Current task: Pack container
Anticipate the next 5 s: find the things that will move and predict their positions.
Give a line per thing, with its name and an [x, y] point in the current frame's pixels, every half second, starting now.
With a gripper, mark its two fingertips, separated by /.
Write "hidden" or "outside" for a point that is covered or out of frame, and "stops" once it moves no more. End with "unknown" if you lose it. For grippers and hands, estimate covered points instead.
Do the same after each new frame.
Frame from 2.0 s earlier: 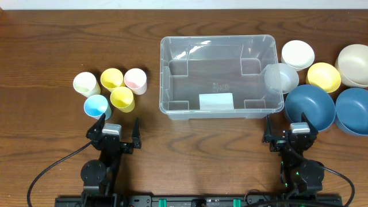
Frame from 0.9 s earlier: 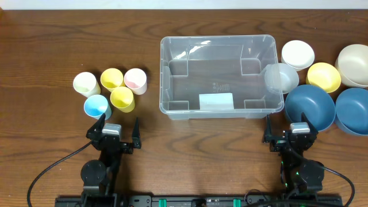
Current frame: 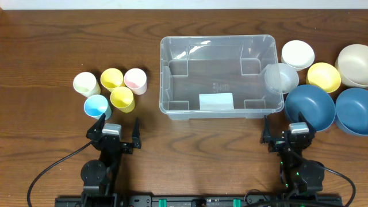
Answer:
dark blue bowl: [310, 108] [310, 108] [310, 108] [310, 108] [310, 108] [310, 108] [310, 108] [311, 107] [335, 81] [321, 21] [206, 35]
robot's right gripper: [265, 116]/[297, 113] [269, 110]/[306, 102] [280, 83]/[315, 84] [340, 93]/[359, 120] [320, 108]/[332, 134] [311, 116]/[322, 140] [314, 121]/[320, 135] [317, 129]/[317, 129] [343, 109]/[343, 109] [326, 38]/[326, 38] [226, 47]/[226, 47]

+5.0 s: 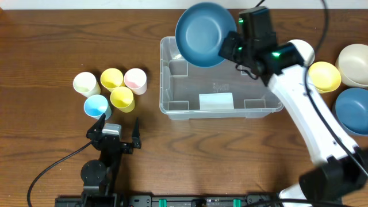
dark blue bowl: [206, 35] [193, 56] [193, 64] [191, 69] stops
robot's right gripper: [226, 47]/[226, 47] [211, 68]/[211, 68] [211, 75]/[211, 75] [208, 77]/[211, 79] [204, 76]/[219, 82] [325, 45]/[356, 71] [362, 103]/outside [358, 125]/[358, 154] [358, 122]/[359, 150] [345, 129]/[348, 155] [359, 137]/[360, 140]

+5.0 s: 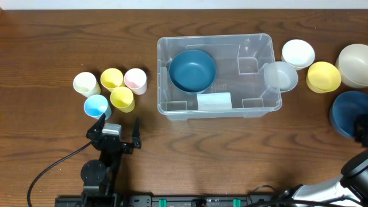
dark blue bowl: [355, 114] [357, 112] [367, 40] [226, 21] [194, 51] [193, 61] [191, 70] stops
robot's right gripper: [359, 137]/[360, 140] outside outside [242, 36]/[242, 36] [217, 63]/[217, 63] [214, 72]/[214, 72] [203, 69]/[217, 77] [258, 14]/[287, 32] outside [363, 66]/outside [356, 74]/outside

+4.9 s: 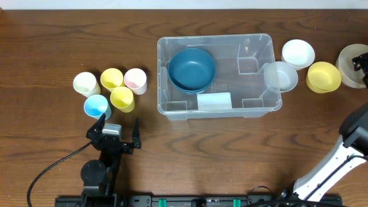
large cream bowl: [358, 66] [358, 66] [355, 73] hidden hidden hidden [189, 67] [193, 70] stops
small yellow bowl: [323, 78] [323, 78] [316, 81] stops
robot's right gripper: [359, 71]/outside [353, 78]/[366, 101] [362, 98]/[363, 100] outside outside [211, 56]/[211, 56] [209, 70]/[209, 70] [203, 72]/[217, 73] [204, 60]/[217, 60] [203, 62]/[216, 62] [253, 41]/[283, 48]

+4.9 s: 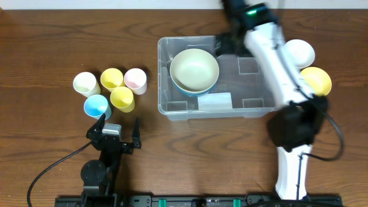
small yellow bowl: [314, 83] [314, 83] [313, 85] [311, 88] [304, 88] [275, 72] [247, 56] [236, 63] [236, 67] stops
robot's right gripper: [227, 49]/[256, 51] [317, 66]/[341, 85] [301, 87]/[321, 106] [308, 97]/[319, 108] [323, 107]/[323, 107] outside [264, 53]/[264, 53] [251, 72]/[251, 72] [236, 63]/[259, 71] [262, 26]/[291, 37] [308, 51]/[333, 69]

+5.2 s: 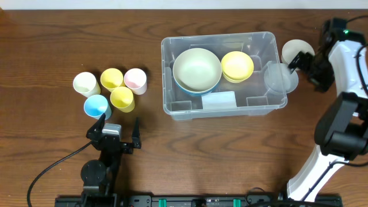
small light grey bowl: [281, 79] [281, 79] [288, 82] [289, 68] [280, 26] [254, 39] [239, 55] [238, 63] stops
robot's right gripper: [291, 74]/[313, 90] [285, 83]/[304, 96] [295, 90]/[295, 90] [321, 79]/[321, 79] [308, 18]/[308, 18] [259, 54]/[259, 54] [254, 62]/[254, 62] [249, 65]/[253, 67] [246, 55]/[261, 60] [331, 28]/[358, 48] [308, 61]/[329, 77]

